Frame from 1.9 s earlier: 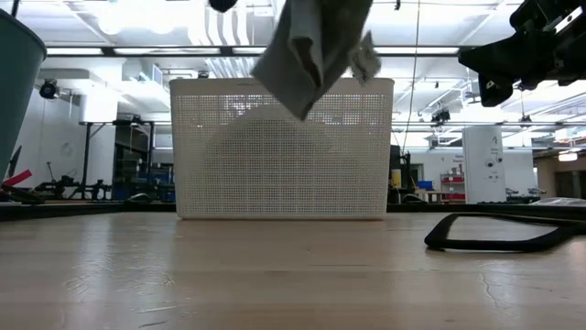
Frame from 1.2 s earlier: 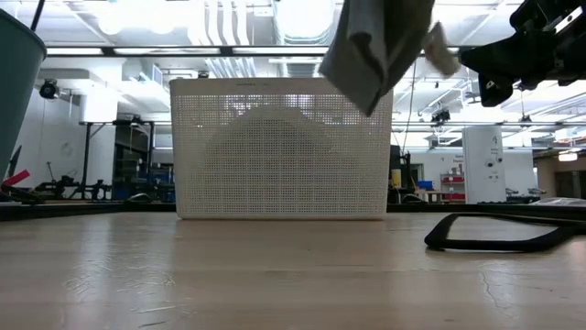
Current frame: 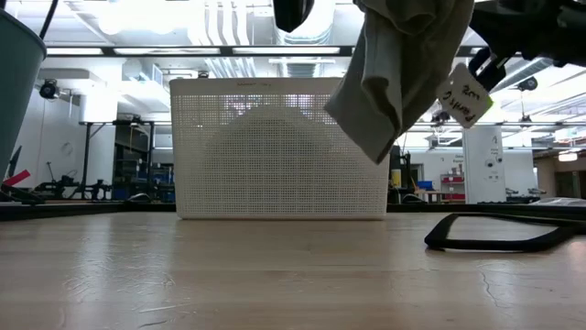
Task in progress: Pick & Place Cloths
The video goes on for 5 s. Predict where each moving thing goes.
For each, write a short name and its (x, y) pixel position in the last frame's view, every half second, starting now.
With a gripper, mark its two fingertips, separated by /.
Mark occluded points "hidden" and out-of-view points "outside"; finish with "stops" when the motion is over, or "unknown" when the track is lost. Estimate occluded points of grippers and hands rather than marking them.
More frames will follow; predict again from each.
gray cloth with tag: (407, 62) (403, 64) (382, 58) (366, 48) hidden hidden hidden hidden hidden hidden hidden
robot's right gripper: (462, 11)/(460, 13) outside/(417, 3) outside/(370, 16) outside outside outside outside outside outside outside outside

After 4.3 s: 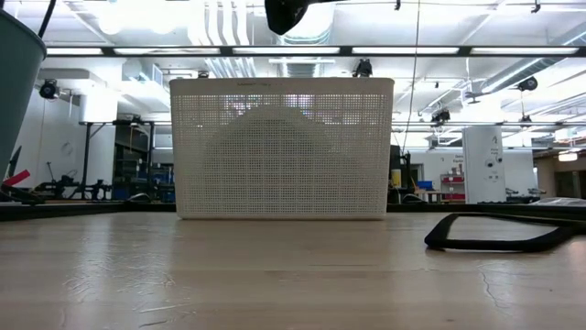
robot's left gripper: outside (355, 6)/outside outside outside outside (149, 5)/(149, 3) (140, 11)/(139, 10) (140, 64)/(139, 63) (139, 72)/(138, 71) stops
robot's right gripper: outside outside outside outside outside outside outside (495, 0)/(495, 0) stops

